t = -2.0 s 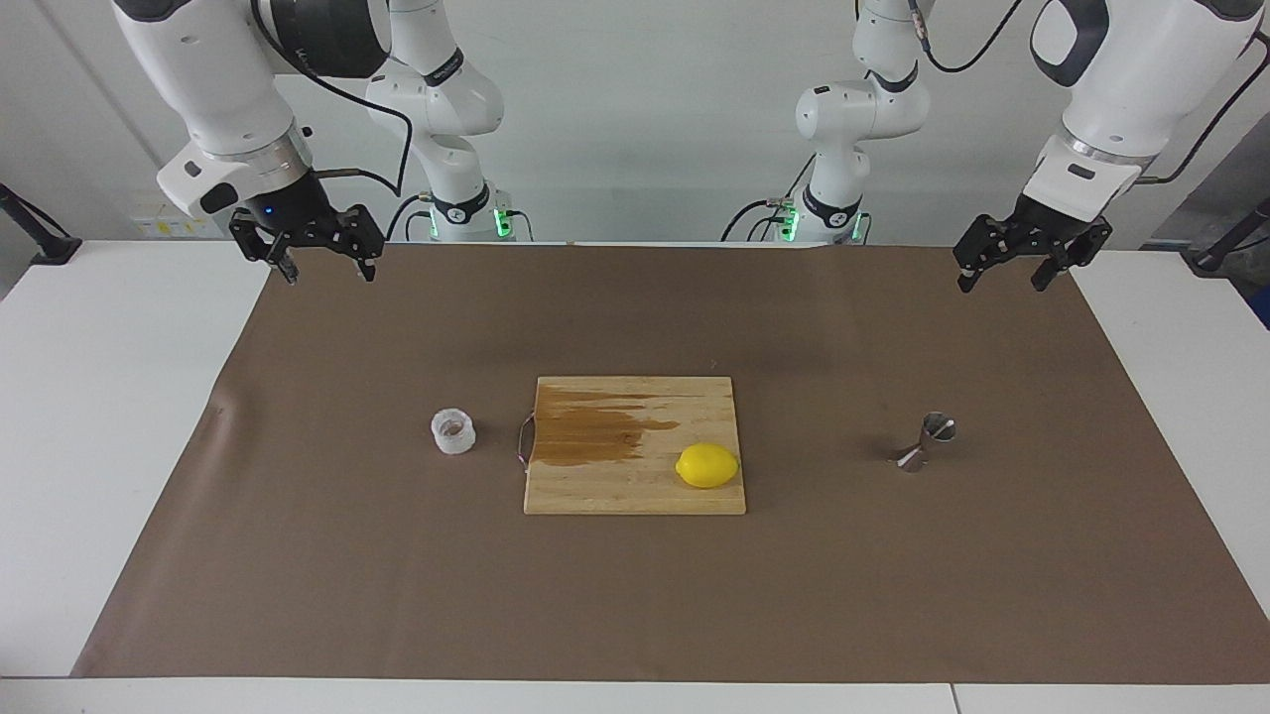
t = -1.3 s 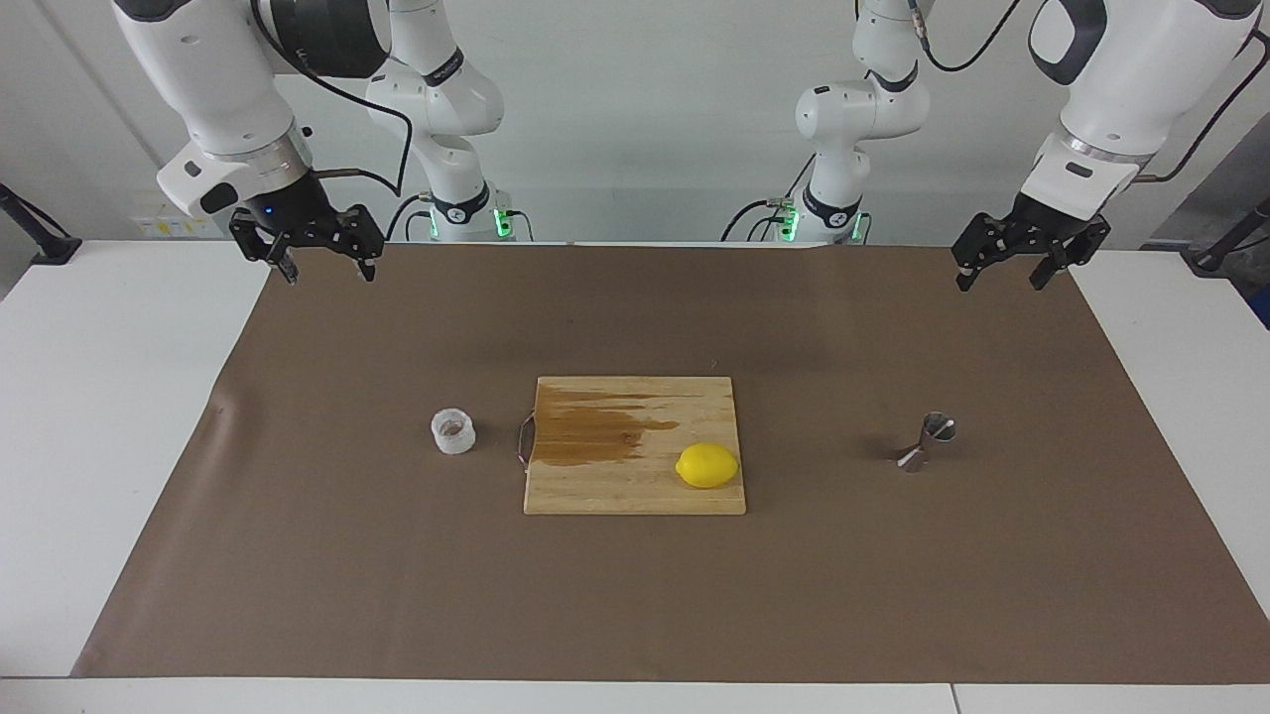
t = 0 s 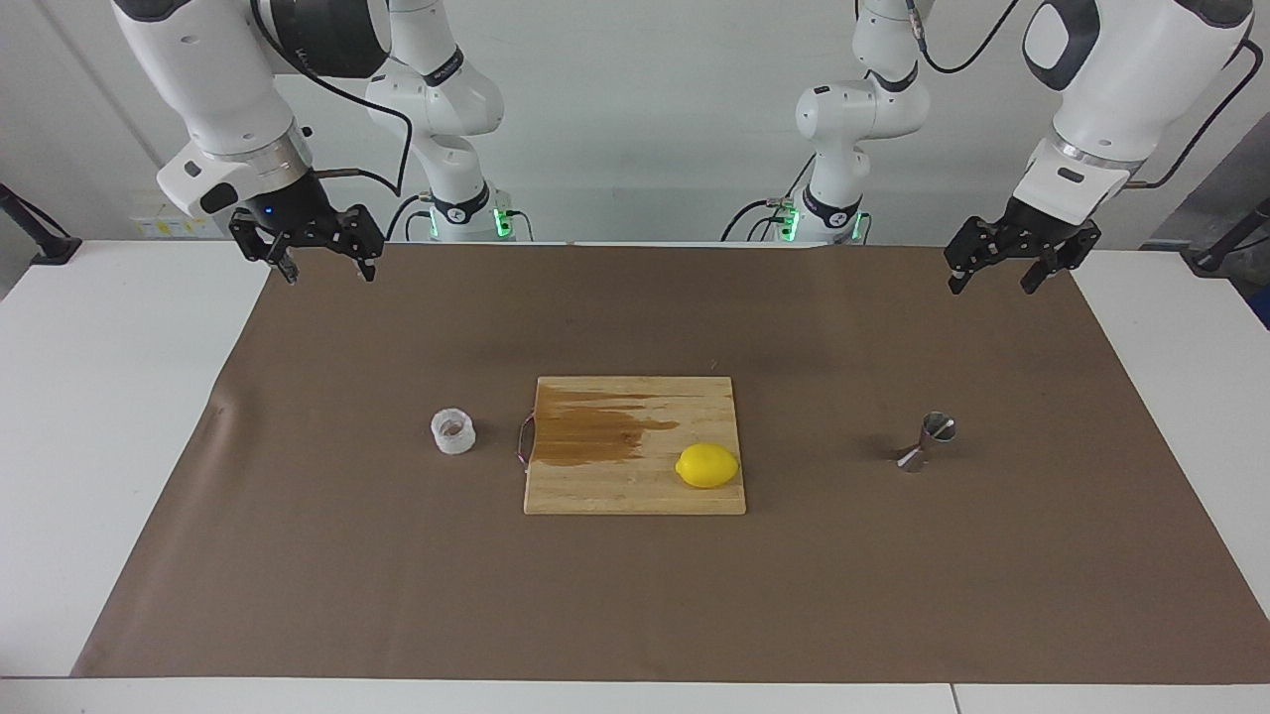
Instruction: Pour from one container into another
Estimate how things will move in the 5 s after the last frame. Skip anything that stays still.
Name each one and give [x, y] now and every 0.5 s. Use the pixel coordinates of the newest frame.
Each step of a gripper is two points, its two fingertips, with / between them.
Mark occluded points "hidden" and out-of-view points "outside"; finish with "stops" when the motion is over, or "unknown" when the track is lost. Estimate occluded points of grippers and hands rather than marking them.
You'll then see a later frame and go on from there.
robot's left gripper: [959, 288]/[1027, 287] [952, 292]/[1013, 288] [951, 331]/[996, 325] [934, 341]/[965, 329] [937, 365]/[951, 335] [949, 391]/[950, 348] [955, 413]/[952, 366] [952, 432]/[946, 383] [957, 451]/[946, 401] [946, 453]/[935, 403] [942, 452]/[930, 401]

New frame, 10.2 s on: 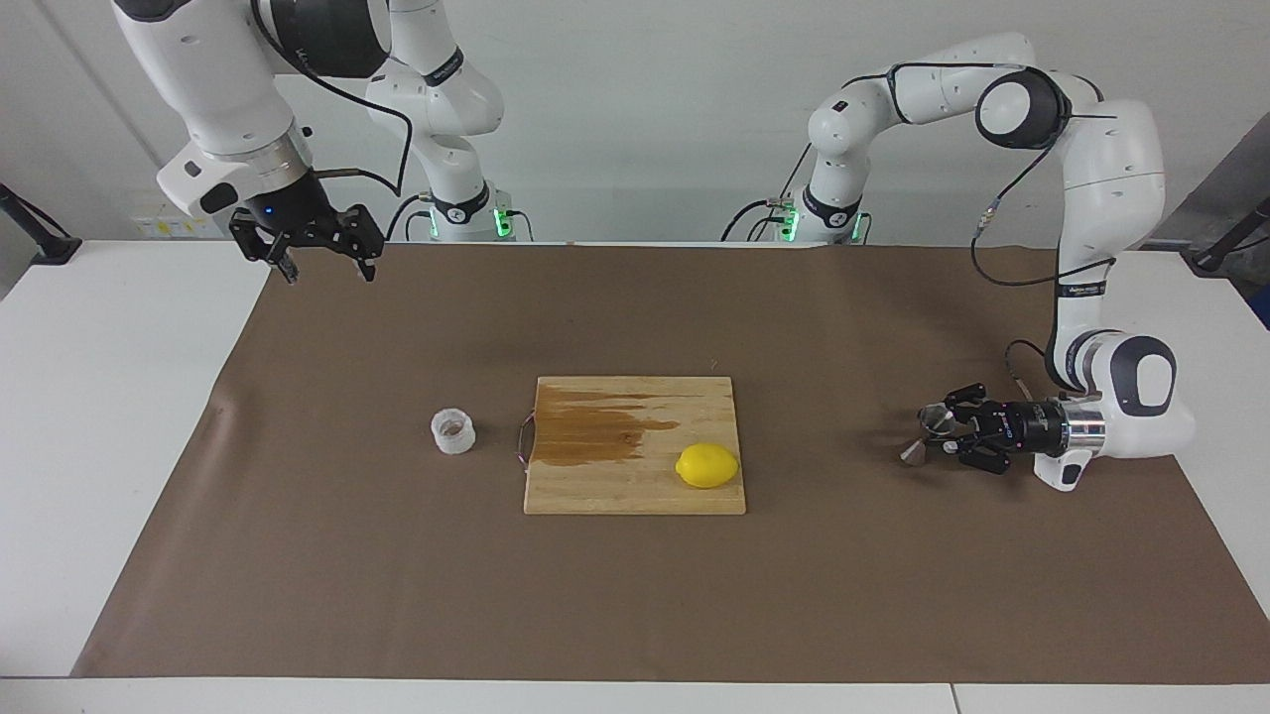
metal jigger: [925, 434] [914, 431] [872, 424] [809, 417] [724, 418] [655, 414] [630, 412] [618, 412] [615, 415] [609, 411] [600, 407]
robot's left gripper: [929, 442]/[922, 418] [921, 439]/[914, 415] [897, 429]/[891, 406] [812, 424]/[809, 399] [717, 428]/[715, 402] [650, 422]/[650, 396] [620, 418]/[620, 393] [610, 422]/[612, 398] [603, 420]/[607, 397] [597, 419]/[603, 396] [589, 414]/[595, 393]

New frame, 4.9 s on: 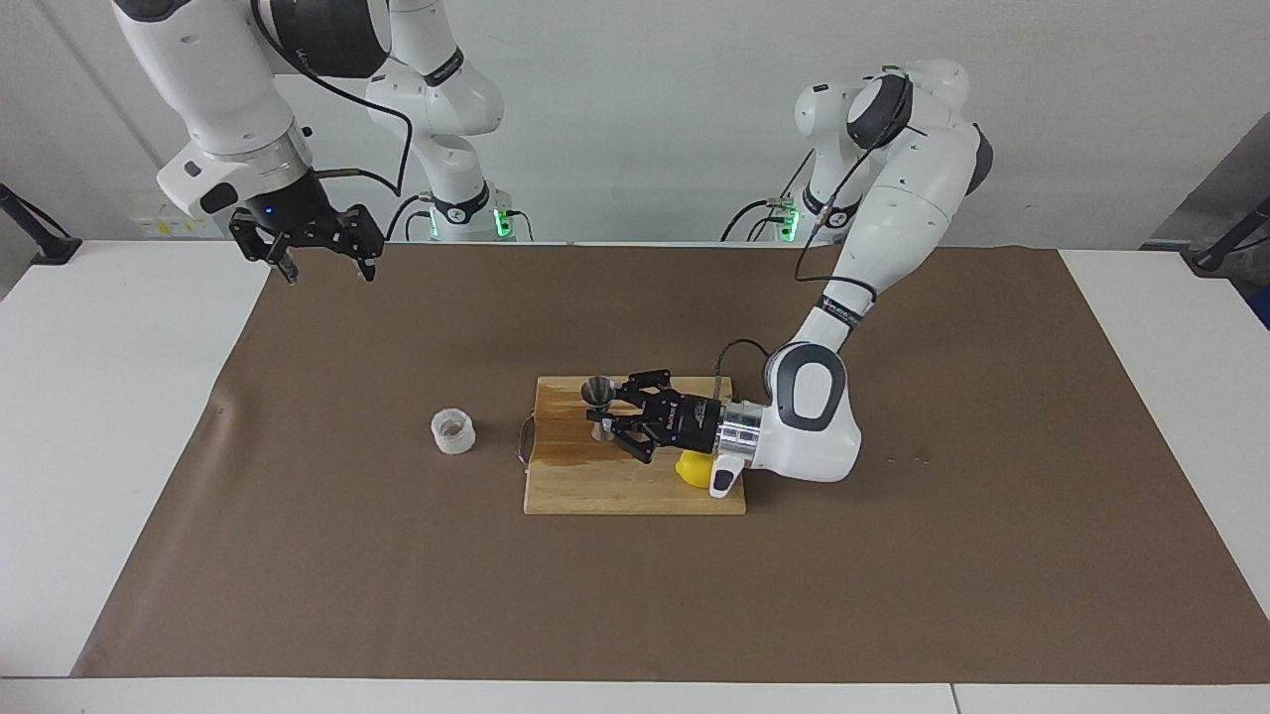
metal jigger: [599, 407] [603, 410] [622, 421] [609, 399] [607, 402] [602, 402] [603, 408] stops
robot's left gripper: [590, 414]/[596, 393] [594, 421]/[599, 399] [616, 433]/[616, 411] [601, 409]/[600, 389] [603, 414]/[600, 395] [594, 411]/[591, 394] [602, 420]/[598, 404] [603, 422]/[600, 410] [608, 428]/[601, 405] [621, 438]/[607, 392] [618, 431]/[604, 385]

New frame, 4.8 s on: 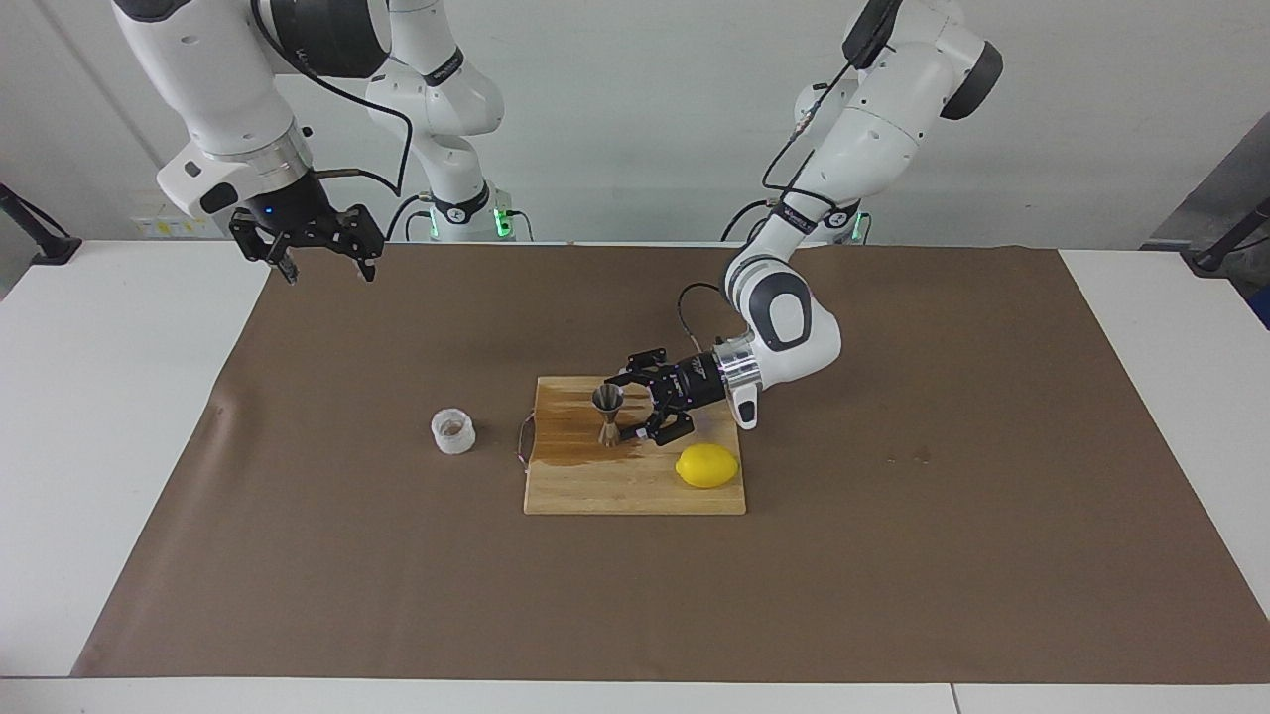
robot's left gripper: [621, 436]/[607, 390] [612, 419]/[598, 369] [633, 396]/[624, 341] [717, 393]/[720, 350] [774, 389]/[793, 361] [818, 368]/[859, 352] [887, 329]/[942, 322] [932, 305]/[995, 303] [946, 289]/[1012, 285] [946, 280]/[1013, 277] [955, 281]/[1021, 276]
robot's right gripper: [296, 277]/[368, 275] [296, 277]/[368, 275] [296, 277]/[368, 275] [296, 277]/[368, 275] [296, 277]/[368, 275] [296, 277]/[368, 275] [296, 276]/[367, 274] [307, 274]/[377, 268] [335, 308]/[397, 276] [343, 362]/[384, 313] [380, 432]/[404, 381]

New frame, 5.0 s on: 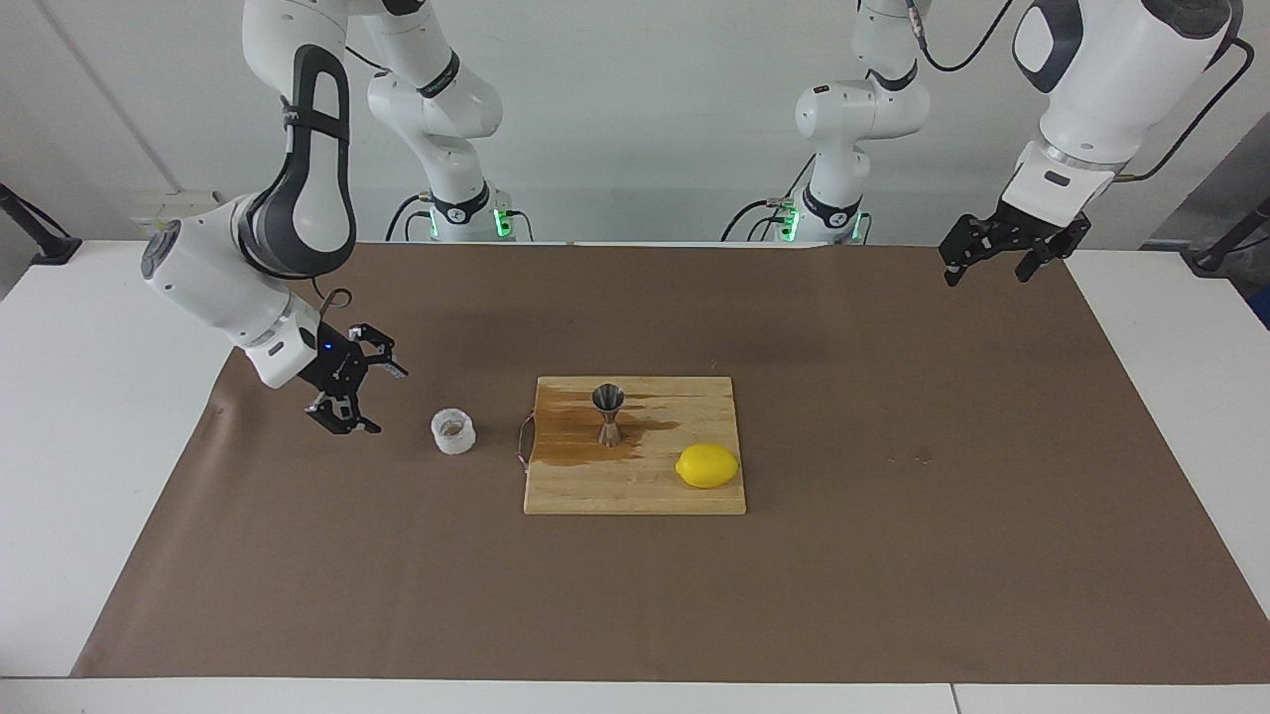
small translucent cup: [453, 430] [453, 430] [453, 430] [453, 430] [453, 430] [472, 418] [508, 403] [546, 393] [570, 391] stops
robot's left gripper: [955, 281]/[1021, 276] [959, 281]/[1024, 276] [956, 292]/[1022, 288] [957, 291]/[1023, 287] [960, 293]/[1025, 288] [971, 293]/[1034, 287] [978, 288]/[1042, 282] [982, 279]/[1045, 272] stops
robot's right gripper: [376, 428]/[401, 377] [420, 447]/[436, 397] [446, 454]/[458, 405] [458, 459]/[469, 410] [463, 454]/[470, 427] [469, 454]/[477, 427] [515, 424]/[525, 396] [542, 419]/[555, 393] [557, 417]/[569, 393] stops

